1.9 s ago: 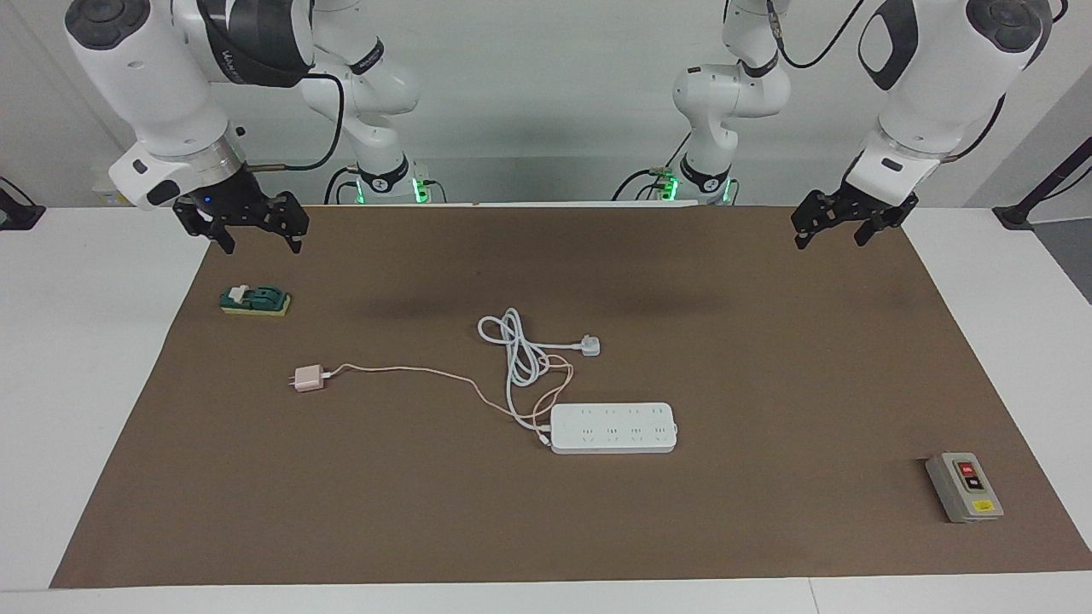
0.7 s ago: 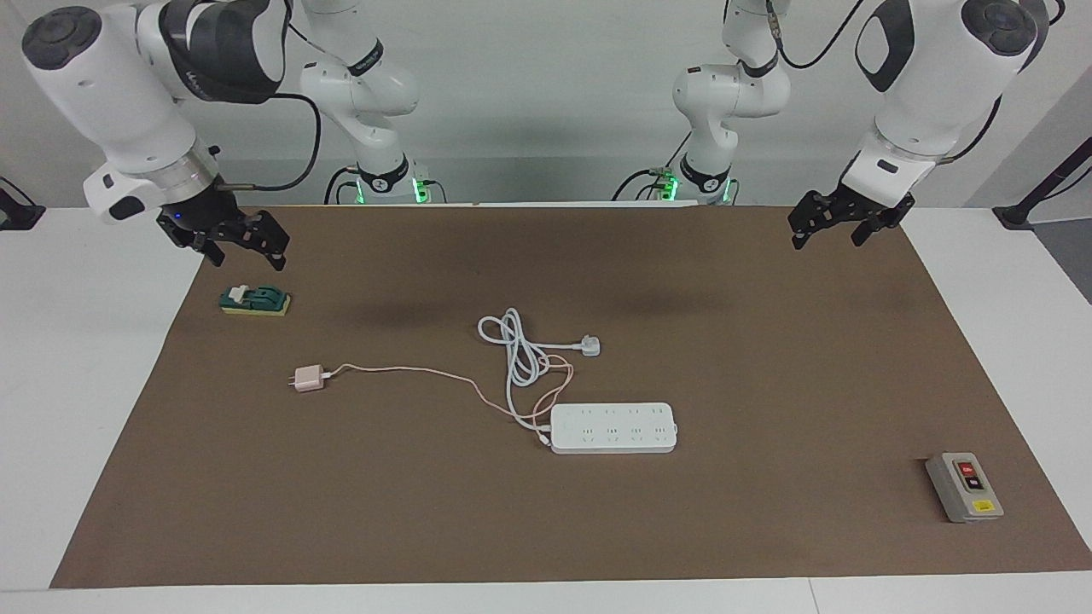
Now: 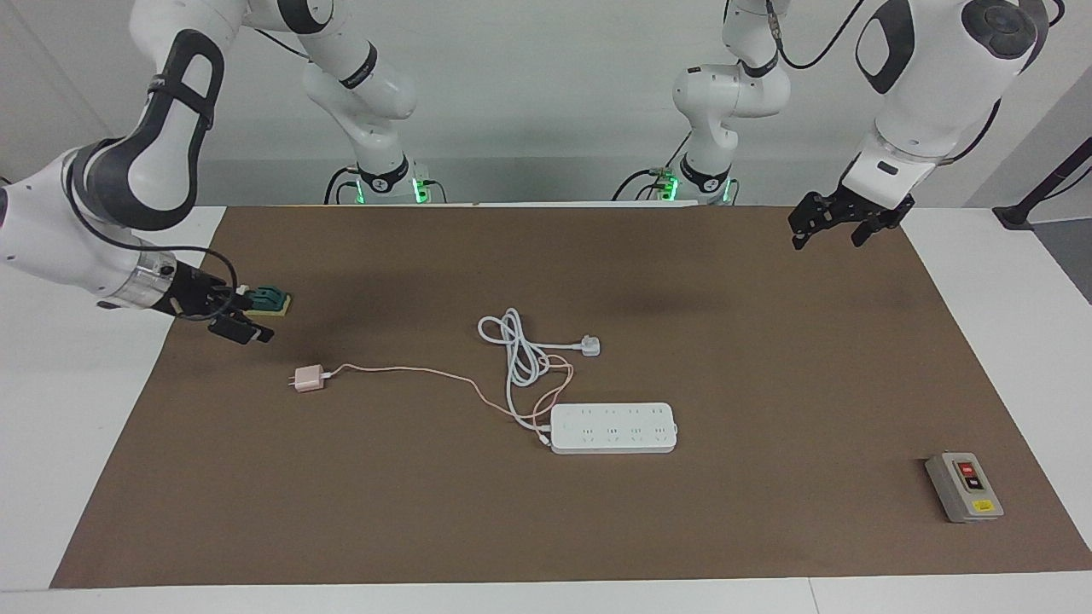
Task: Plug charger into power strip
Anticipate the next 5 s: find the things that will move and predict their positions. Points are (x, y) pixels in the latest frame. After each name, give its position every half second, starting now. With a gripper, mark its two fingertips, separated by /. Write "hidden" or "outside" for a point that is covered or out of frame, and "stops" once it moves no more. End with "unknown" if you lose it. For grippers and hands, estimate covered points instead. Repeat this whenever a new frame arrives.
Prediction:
pink charger: (307, 379) (307, 379) (307, 379) (307, 378) (309, 376) (336, 368) (412, 358) (524, 351) (579, 348) (591, 344) (596, 342)
robot's left gripper: (800, 244)/(854, 241) (800, 244)/(855, 241) (804, 250)/(858, 246) (783, 269)/(814, 275) (735, 295)/(752, 314) (692, 309)/(709, 338) (678, 318)/(685, 352) (662, 325)/(665, 362) (627, 320)/(633, 358) (617, 328)/(624, 365) (617, 341)/(625, 377)
robot's right gripper: (251, 308)/(270, 336) (284, 338)/(286, 377) (312, 353)/(310, 393) (314, 357)/(312, 394) (316, 368)/(314, 389) (339, 362)/(339, 385) (415, 346)/(416, 372) (526, 344)/(529, 370) (580, 339)/(582, 365) (591, 335)/(593, 361) (596, 332)/(598, 358)

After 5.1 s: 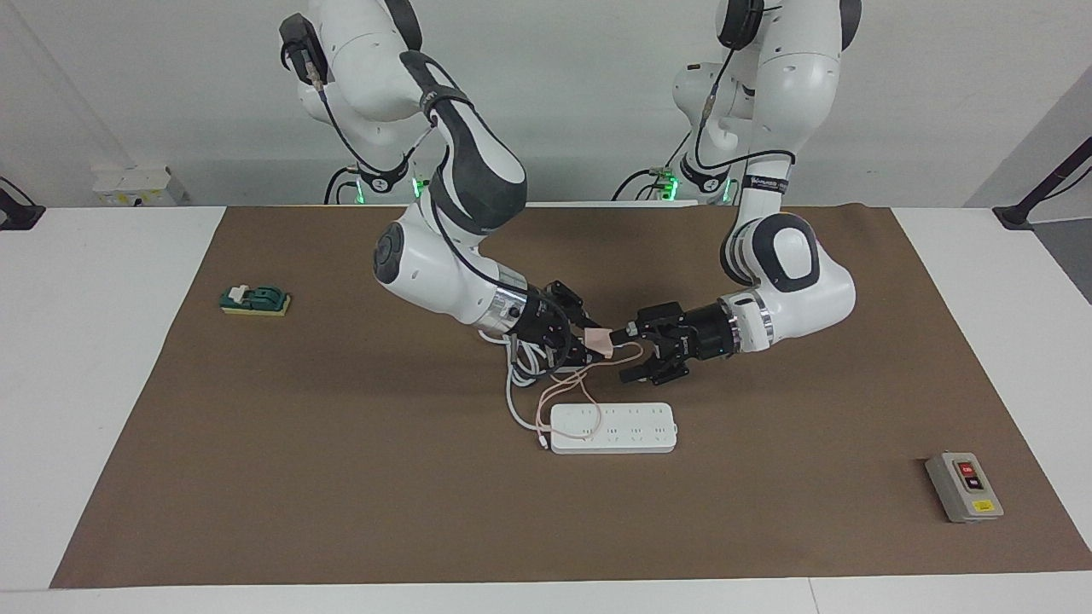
pink charger: (597, 341) (599, 341) (599, 341) (599, 341) (599, 341) (599, 341) (600, 341) (601, 341) (602, 341) (617, 346) (667, 341)
robot's left gripper: (615, 341)/(622, 376) (600, 322)/(606, 360) (615, 327)/(618, 361) (619, 323)/(617, 353) (611, 318)/(609, 348) (609, 323)/(608, 348) (605, 329)/(605, 345) (605, 333)/(604, 343) (606, 333)/(605, 343) (620, 337)/(619, 348) (671, 330)/(669, 342)

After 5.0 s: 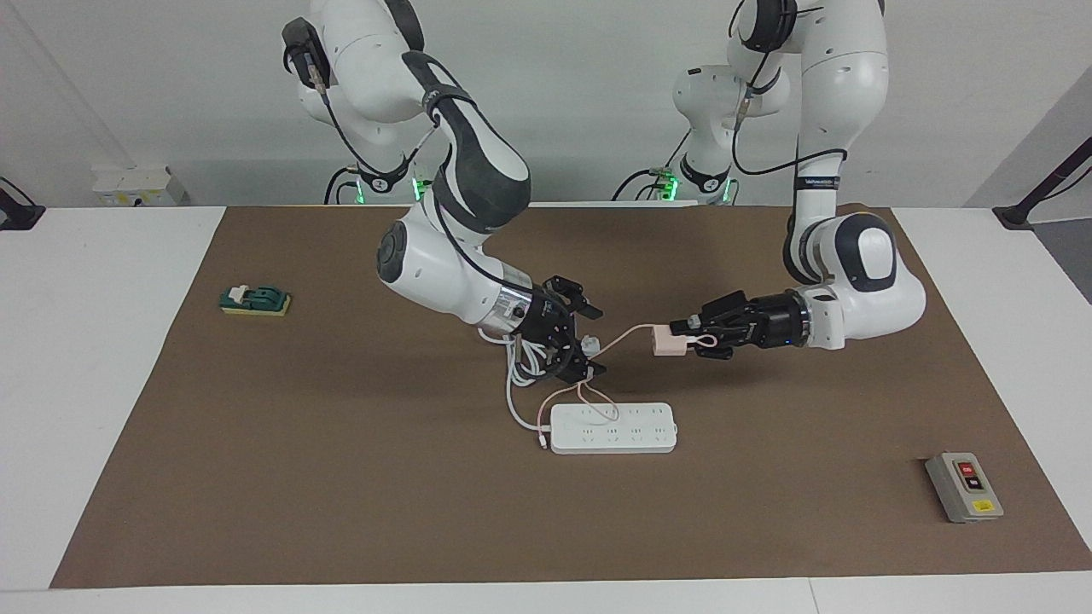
pink charger: (669, 341) (736, 333) (729, 350) (693, 376) (693, 400) (677, 411) (674, 413) (670, 409) (663, 406) stops
robot's left gripper: (674, 330)/(671, 341) (744, 323)/(742, 334) (734, 339)/(741, 351) (690, 361)/(699, 377) (699, 394)/(707, 411) (682, 404)/(686, 419) (678, 406)/(682, 422) (677, 403)/(680, 418) (667, 399)/(670, 414) stops
robot's right gripper: (598, 318)/(601, 369) (557, 329)/(556, 383) (476, 334)/(468, 391) (394, 318)/(395, 368) (335, 315)/(361, 350) (264, 313)/(316, 327) (238, 282)/(300, 287) (235, 242)/(300, 240) (240, 222)/(303, 221) (225, 218)/(289, 218) (224, 222)/(288, 222)

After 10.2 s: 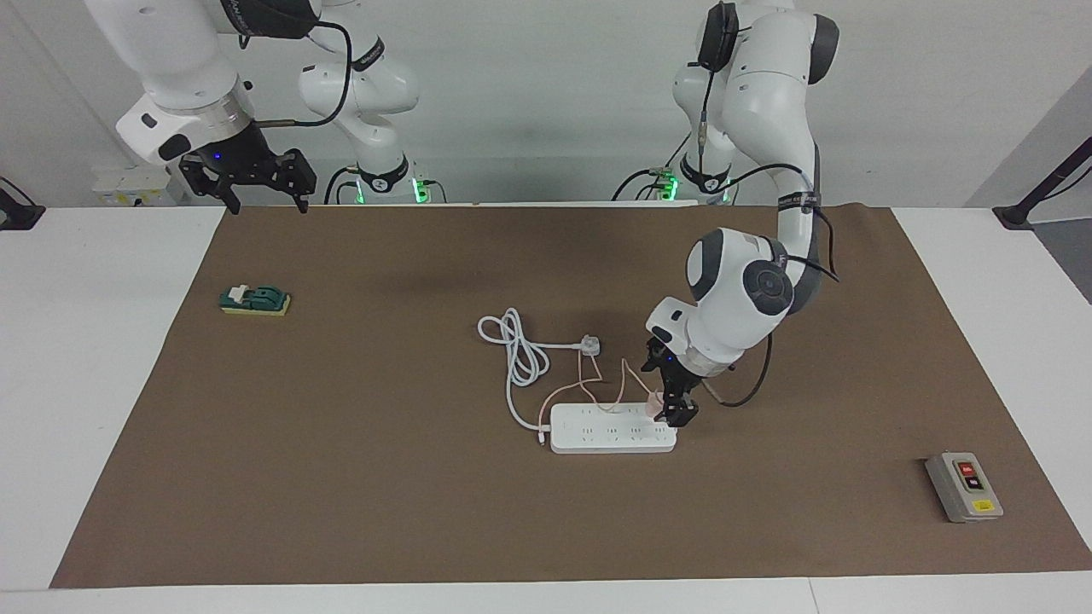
robot's left gripper: (646, 372)/(659, 418) (650, 346)/(674, 393) (697, 273)/(737, 318) (757, 242)/(814, 267) (807, 225)/(864, 234) (835, 226)/(890, 229) (824, 225)/(880, 225) (812, 234)/(865, 230) (815, 234)/(870, 233) (814, 236)/(869, 236) (806, 244)/(861, 244)

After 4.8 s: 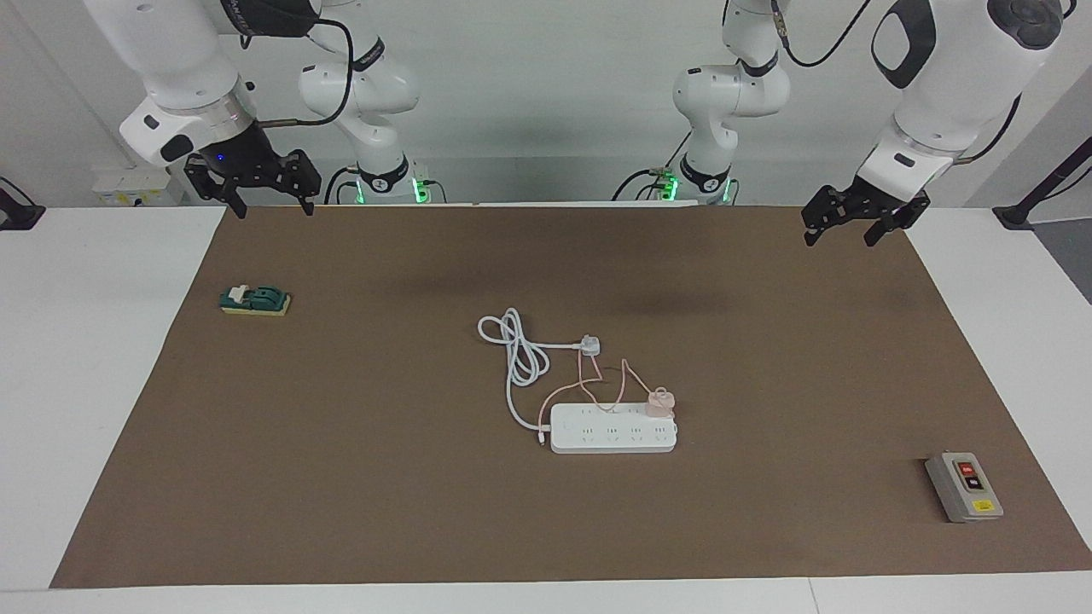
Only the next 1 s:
robot's left gripper: (811, 241)/(866, 241) (789, 244)/(845, 246) (789, 243)/(844, 246)

